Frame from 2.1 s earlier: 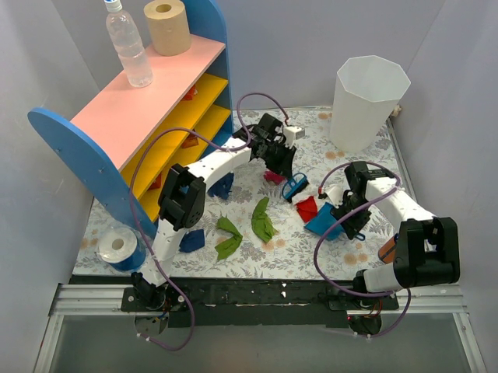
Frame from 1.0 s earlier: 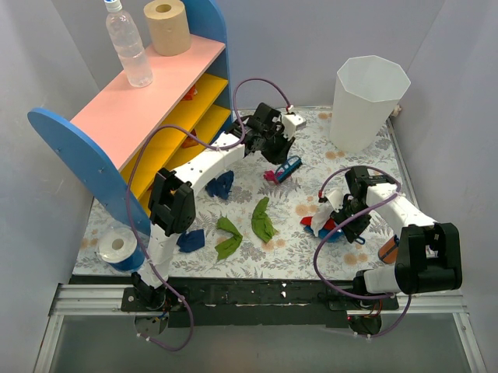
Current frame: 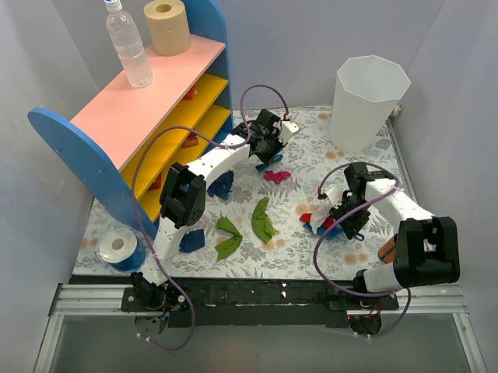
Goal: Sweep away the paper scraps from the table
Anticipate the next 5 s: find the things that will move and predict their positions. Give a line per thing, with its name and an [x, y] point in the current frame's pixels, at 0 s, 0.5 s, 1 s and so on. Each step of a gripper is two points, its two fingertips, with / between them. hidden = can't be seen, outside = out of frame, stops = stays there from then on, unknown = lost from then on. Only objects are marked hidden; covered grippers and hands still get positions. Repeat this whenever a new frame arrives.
blue hand brush: [268, 159] [286, 179] [293, 191] [292, 186] [291, 177] [291, 169] [294, 159] [298, 149] [282, 138] [257, 136] [252, 162]
blue dustpan: [329, 224] [323, 216] [315, 212] [308, 208] [302, 201] [300, 195] [300, 190] [303, 186] [304, 172] [308, 137] [335, 80]
red paper scrap: [317, 220] [311, 214] [306, 215] [304, 210] [300, 203] [297, 197] [296, 193] [296, 191] [297, 180] [301, 148] [324, 91]
pink paper scrap: [276, 176] [293, 193] [301, 208] [299, 202] [297, 194] [295, 188] [293, 183] [290, 180] [290, 167] [298, 133] [328, 75]
white paper scrap: [320, 217] [317, 210] [317, 211] [313, 206] [309, 200] [306, 195] [306, 190] [305, 185] [307, 173] [314, 142] [340, 88]
robot's left gripper: [271, 160]/[273, 162] [296, 186]/[297, 187] [291, 183]/[292, 183] [289, 176]/[291, 177] [289, 169]/[290, 170] [287, 158]/[289, 159] [290, 152]/[292, 153] [294, 144]/[295, 145] [284, 117]/[287, 119] [246, 135]/[248, 137] [250, 158]/[252, 160]
robot's right gripper: [349, 237]/[352, 234] [340, 227]/[343, 223] [337, 225]/[339, 221] [327, 221]/[329, 218] [321, 212]/[323, 208] [319, 209]/[321, 205] [318, 204]/[321, 200] [318, 202]/[321, 198] [317, 198]/[320, 194] [320, 161]/[324, 157] [339, 107]/[344, 105]

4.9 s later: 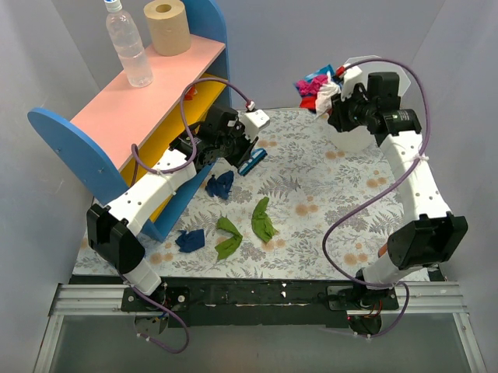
blue hand brush: [251, 160] [256, 167] [258, 169] [259, 169] [259, 170] [260, 170] [259, 174] [237, 207] [227, 231] [250, 208] [240, 190]
blue dustpan: [321, 90] [375, 53] [401, 50] [394, 64] [400, 57] [398, 52] [354, 51] [319, 120] [307, 189] [316, 217] [324, 231]
red paper scrap: [310, 102] [361, 62] [382, 58] hidden hidden hidden hidden hidden hidden hidden hidden
pink paper scrap: [312, 85] [370, 48] [383, 52] [357, 80] hidden hidden hidden hidden hidden hidden hidden
white paper scrap: [326, 97] [376, 64] [389, 65] [383, 65] hidden hidden hidden hidden hidden hidden hidden
bent green paper scrap: [229, 239] [229, 239] [229, 239] [229, 239] [229, 239] [229, 239] [229, 239] [229, 239] [229, 239] [253, 213] [259, 207]
leaf-shaped green paper scrap: [263, 221] [263, 221] [263, 221] [263, 221] [263, 221] [263, 221] [263, 221] [263, 221] [263, 221] [281, 188] [284, 182]
robot's left gripper: [248, 155]/[250, 157] [252, 161]/[254, 163] [254, 163]/[255, 165] [255, 164]/[257, 166] [255, 164]/[257, 166] [256, 164]/[258, 166] [255, 167]/[257, 170] [236, 201]/[236, 203] [227, 227]/[227, 230] [257, 198]/[258, 200] [241, 176]/[242, 178]
robot's right gripper: [330, 120]/[335, 117] [372, 87]/[379, 86] [402, 84]/[409, 83] [399, 94]/[404, 90] [405, 89]/[411, 86] [397, 85]/[403, 83] [360, 84]/[367, 81] [332, 148]/[337, 145] [328, 211]/[331, 206] [341, 234]/[344, 229] [349, 246]/[352, 241]

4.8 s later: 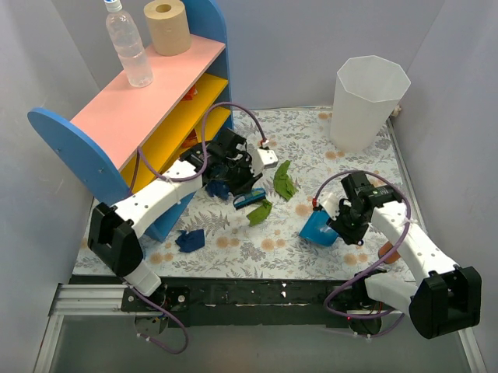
blue hand brush: [248, 197] [224, 177] [239, 179] [264, 190] [255, 193] [266, 206] [281, 205] [280, 175] [278, 150] [289, 179] [288, 168]
blue dustpan: [323, 228] [327, 235] [323, 233] [316, 229] [314, 230] [311, 233] [308, 228] [306, 219] [317, 221] [317, 218] [311, 213]
bent green paper scrap: [259, 207] [259, 207] [260, 207] [272, 217] [279, 222] [282, 222] [295, 223] [291, 213] [302, 213] [306, 214] [303, 209]
leaf-shaped green paper scrap: [284, 182] [284, 182] [284, 182] [288, 185] [290, 186] [290, 186] [294, 188] [291, 189] [291, 187] [296, 198] [291, 191]
crumpled dark blue paper scrap: [220, 185] [220, 185] [235, 195] [262, 209] [277, 215] [280, 215] [297, 217] [293, 203] [305, 206] [311, 207] [306, 201]
robot's left gripper: [249, 190]/[250, 192] [221, 163]/[223, 165] [230, 176]/[231, 178] [281, 190]/[283, 191] [255, 182]/[257, 184] [263, 198]/[265, 199] [282, 195]/[284, 196] [279, 168]/[281, 169] [279, 145]/[281, 147] [288, 172]/[289, 173] [293, 178]/[294, 179]
robot's right gripper: [347, 242]/[349, 237] [351, 248]/[354, 243] [349, 245]/[352, 241] [337, 238]/[339, 233] [338, 241]/[340, 236] [335, 244]/[338, 240] [332, 238]/[334, 234] [329, 229]/[331, 225] [343, 232]/[346, 228] [346, 237]/[349, 232] [331, 226]/[333, 222]

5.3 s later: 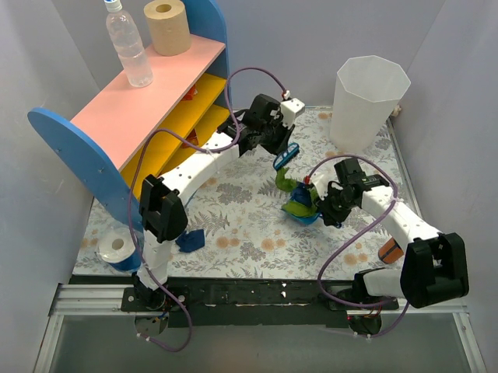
blue hand brush: [285, 154] [270, 148] [245, 160] [236, 179] [241, 190] [244, 196] [246, 198] [246, 197] [244, 194] [218, 211] [196, 230]
blue dustpan: [305, 209] [303, 193] [305, 155] [315, 97] [353, 61] [386, 43] [394, 53] [392, 65] [383, 59] [339, 91] [306, 150]
bent green paper scrap: [300, 205] [299, 192] [300, 156] [311, 98] [347, 62] [380, 42] [384, 55] [373, 70] hidden hidden hidden
leaf-shaped green paper scrap: [286, 182] [272, 179] stops
crumpled dark blue paper scrap: [301, 195] [300, 180] [303, 143] [319, 83] [360, 47] [396, 27] [395, 41] [378, 58] hidden hidden hidden
robot's left gripper: [285, 148]/[288, 150] [272, 139]/[274, 141] [239, 152]/[241, 153] [237, 172]/[239, 174] [242, 183]/[244, 185] [244, 187]/[246, 189] [245, 189]/[247, 190] [246, 189]/[248, 191] [247, 181]/[249, 182] [221, 206]/[222, 209] [189, 236]/[190, 239]
robot's right gripper: [325, 223]/[328, 219] [322, 216]/[325, 212] [317, 175]/[321, 171] [319, 118]/[324, 116] [355, 82]/[361, 81] [390, 76]/[397, 75] [396, 84]/[403, 83] [400, 95]/[405, 92] [393, 93]/[399, 90] [343, 110]/[349, 107] [323, 179]/[327, 175]

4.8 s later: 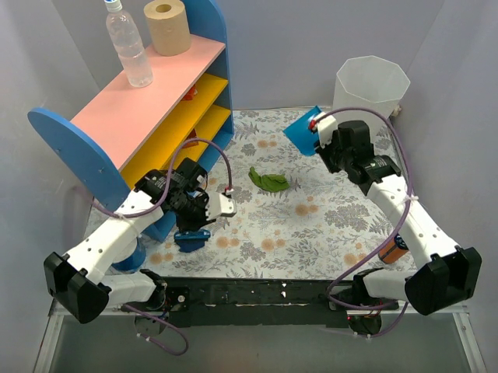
blue hand brush: [192, 232] [200, 228] [238, 207] [240, 206] [239, 204] [238, 201] [250, 188] [266, 177] [268, 175] stops
blue dustpan: [306, 133] [306, 170] [309, 193] [312, 211] [311, 213] [307, 209] [310, 224] stops
folded dark blue paper scrap: [191, 240] [199, 233] [237, 218] [242, 213] [241, 210] [241, 208] [242, 201] stops
robot's left gripper: [197, 228]/[197, 231] [204, 227]/[204, 230] [248, 201]/[249, 203] [244, 190]/[246, 194] [243, 191]/[244, 193] [244, 189]/[245, 191] [251, 176]/[252, 177] [262, 167]/[263, 168] [262, 160]/[263, 161] stops
robot's right gripper: [325, 158]/[330, 154] [324, 191]/[329, 188] [331, 214]/[334, 210] [336, 226]/[339, 222] [334, 224]/[337, 219] [332, 224]/[335, 219] [328, 237]/[336, 220] [293, 201]/[299, 182] [282, 180]/[282, 180] [287, 195]/[292, 176] [276, 185]/[277, 176]

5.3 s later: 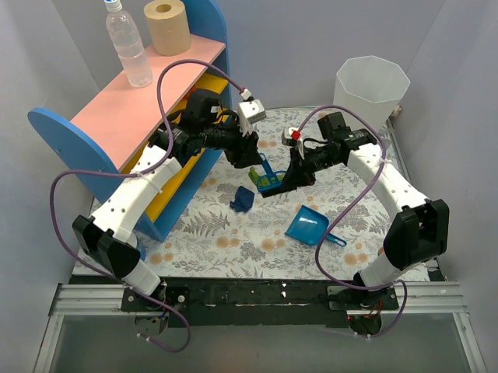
blue hand brush: [272, 177] [274, 177] [272, 178] [271, 176] [271, 175] [261, 186] [255, 189] [254, 186] [254, 186] [253, 188] [251, 192]
robot's left gripper: [258, 150]/[264, 161] [265, 159]/[267, 170] [270, 163]/[271, 170] [271, 163]/[272, 169] [271, 165]/[271, 167] [260, 177]/[261, 178] [254, 181]/[255, 182] [252, 179]/[253, 180] [252, 179]/[253, 181] [252, 180]/[253, 181] [249, 186]/[251, 187]
robot's right gripper: [280, 185]/[280, 185] [284, 185]/[284, 184] [282, 183]/[282, 183] [281, 181]/[281, 180] [280, 180]/[280, 179] [303, 204]/[310, 186] [331, 251]/[339, 236] [333, 250]/[339, 238] [331, 239]/[336, 227] [334, 246]/[339, 233] [334, 244]/[337, 238]

